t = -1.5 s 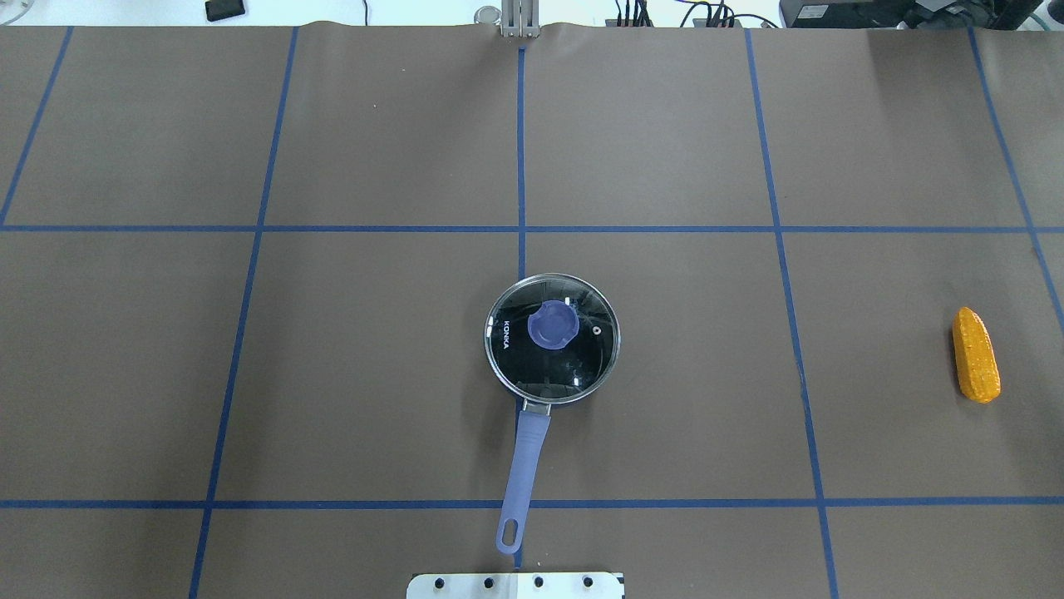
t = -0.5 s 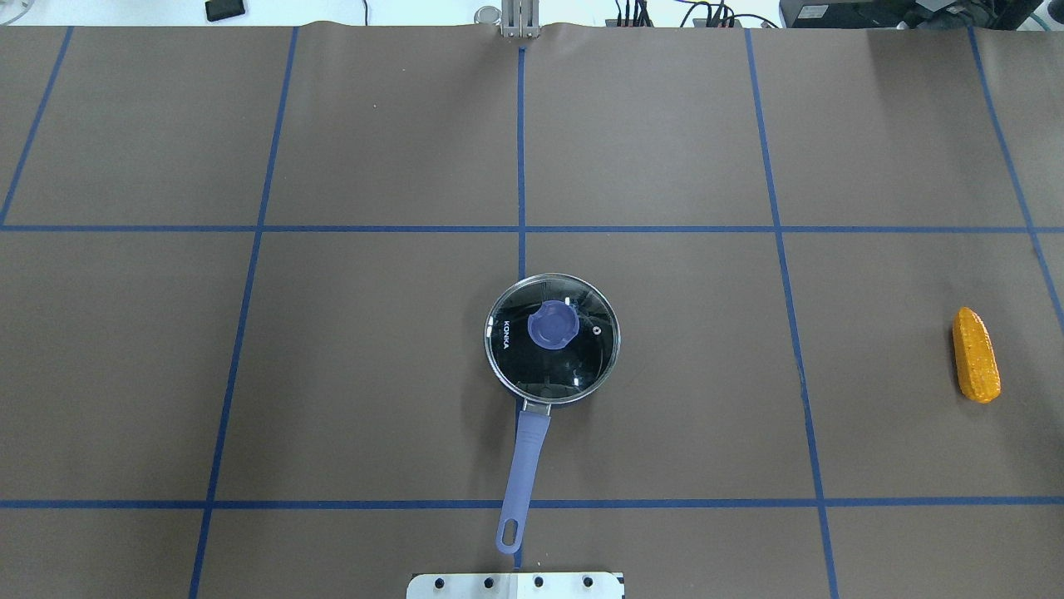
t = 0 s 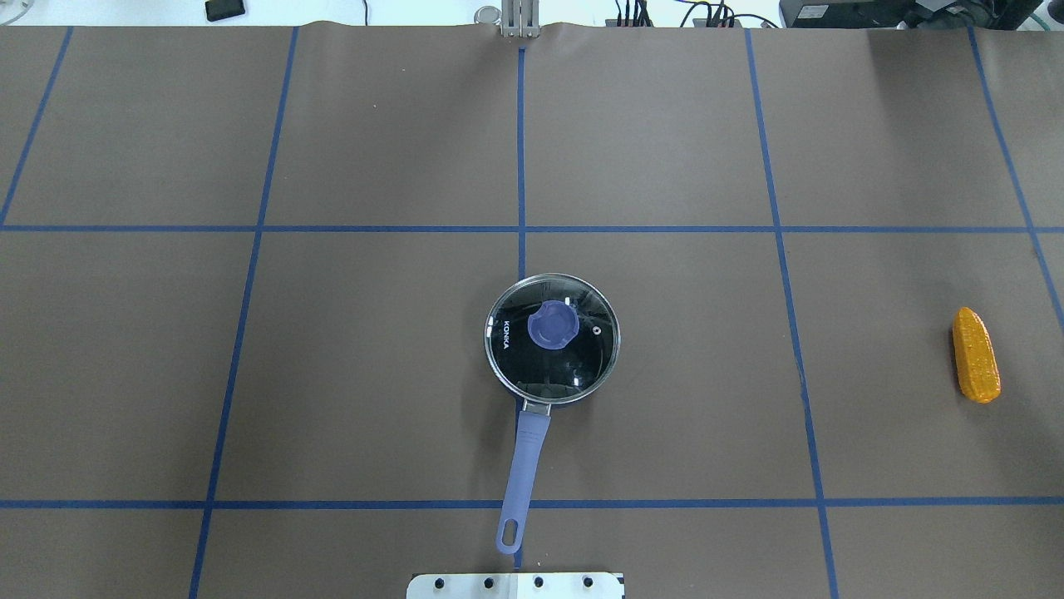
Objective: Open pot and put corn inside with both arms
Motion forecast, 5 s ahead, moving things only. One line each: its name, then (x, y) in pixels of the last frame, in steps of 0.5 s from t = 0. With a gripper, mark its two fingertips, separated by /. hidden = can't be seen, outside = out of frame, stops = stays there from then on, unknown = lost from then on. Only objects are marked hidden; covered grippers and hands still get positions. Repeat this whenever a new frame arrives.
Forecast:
robot's left gripper: outside outside (134, 199)/(200, 211) (337, 248)/(411, 256) (470, 283)/(543, 289) (500, 318)/(571, 328) (515, 328)/(585, 338) (521, 326)/(590, 336) stops
robot's right gripper: outside outside outside stops

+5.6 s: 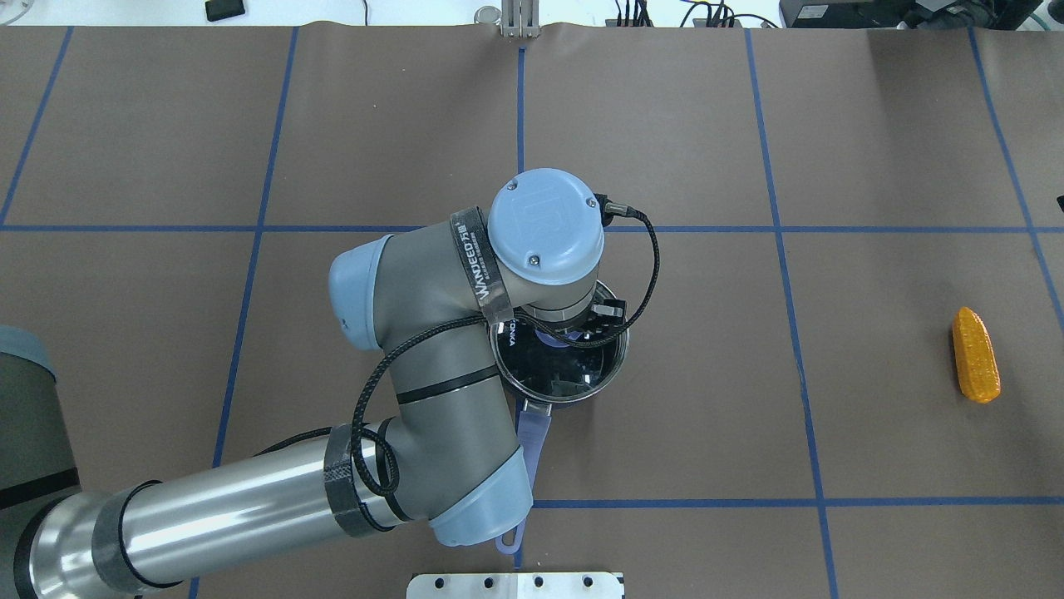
glass lid with blue knob: (560, 338) (505, 310) (313, 281) (131, 299) (96, 325) (102, 333) stops
robot's left gripper: (536, 319)/(585, 327) (493, 291)/(544, 301) (289, 253)/(332, 275) (102, 272)/(135, 303) (64, 302)/(95, 331) (74, 314)/(103, 339) (76, 319)/(106, 346) (60, 304)/(102, 339) outside outside outside
robot's right gripper: (1061, 200)/outside (1061, 199)/outside (1061, 199)/outside (1062, 200)/outside (1062, 201)/outside (1062, 203)/outside (1062, 204)/outside (1062, 204)/outside (1062, 203)/outside (1041, 199)/outside (1002, 267)/outside

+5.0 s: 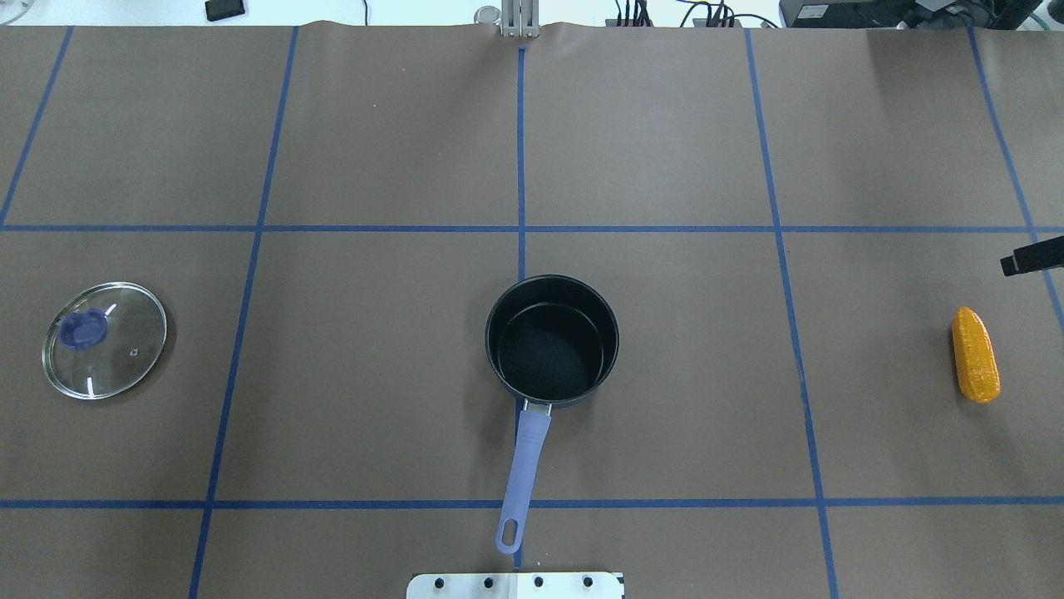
yellow corn cob: (976, 354) (976, 354) (976, 355) (975, 356) (935, 342) (809, 293) (653, 284) (564, 309) (544, 341) (537, 351) (537, 351)
robot's right gripper: (1003, 261)/outside (971, 317)/(1038, 309) (946, 325)/(1004, 318) (938, 335)/(984, 328) (919, 325)/(944, 321) (798, 262)/(822, 260) (623, 242)/(647, 246) (526, 279)/(551, 283) (517, 279)/(574, 288) (580, 231)/(643, 237) (788, 192)/(851, 177)

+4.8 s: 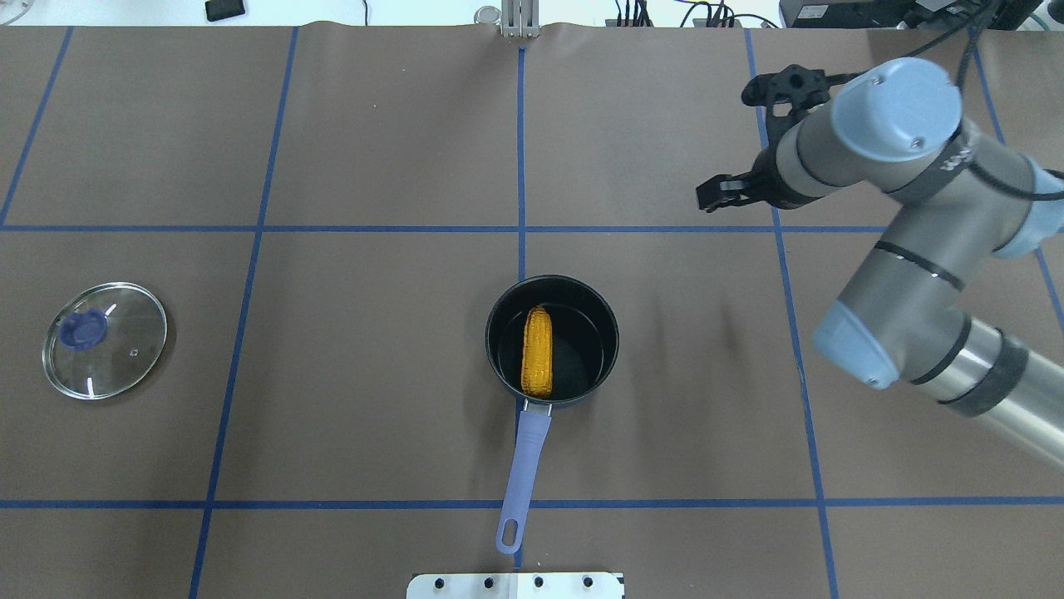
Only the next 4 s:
robot's right gripper: (703, 198)/(767, 192) (966, 196)/(1027, 171) outside outside outside outside outside outside outside

